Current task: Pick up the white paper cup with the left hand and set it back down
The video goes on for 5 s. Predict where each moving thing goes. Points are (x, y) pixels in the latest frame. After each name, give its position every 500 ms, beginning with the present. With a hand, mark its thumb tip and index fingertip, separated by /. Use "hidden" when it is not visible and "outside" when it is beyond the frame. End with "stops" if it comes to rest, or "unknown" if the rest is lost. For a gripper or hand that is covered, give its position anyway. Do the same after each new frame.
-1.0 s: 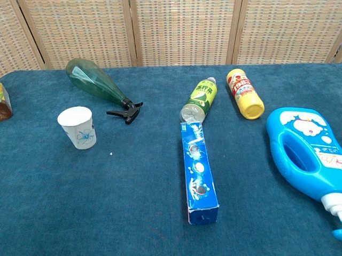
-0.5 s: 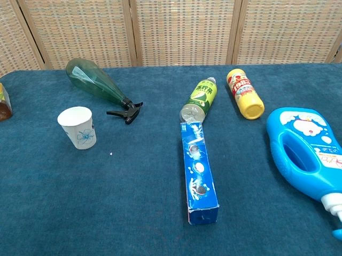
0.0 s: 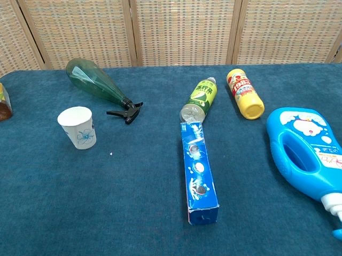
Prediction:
white paper cup: (78, 127) (78, 127) (78, 127) (78, 127) (77, 127) (87, 122) (91, 129) (79, 136) (76, 142) (80, 147) (82, 150)
left robot hand: outside outside (41, 133)/(65, 89) (71, 137)/(90, 101) (72, 137)/(83, 110) (82, 132)/(88, 105) (85, 137)/(89, 111) (64, 147)/(76, 113) (70, 138)/(79, 100) (84, 151)/(94, 121) (93, 154)/(100, 129)

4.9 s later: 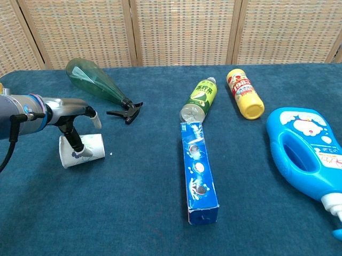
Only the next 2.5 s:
white paper cup: (81, 150) (83, 148) (95, 128) (91, 130) (76, 137) (69, 140)
left robot hand: (92, 155)/(99, 127) (96, 154)/(104, 137) (108, 130)/(114, 111) (99, 131)/(105, 108) (80, 143)/(87, 109) (60, 130)/(62, 84)

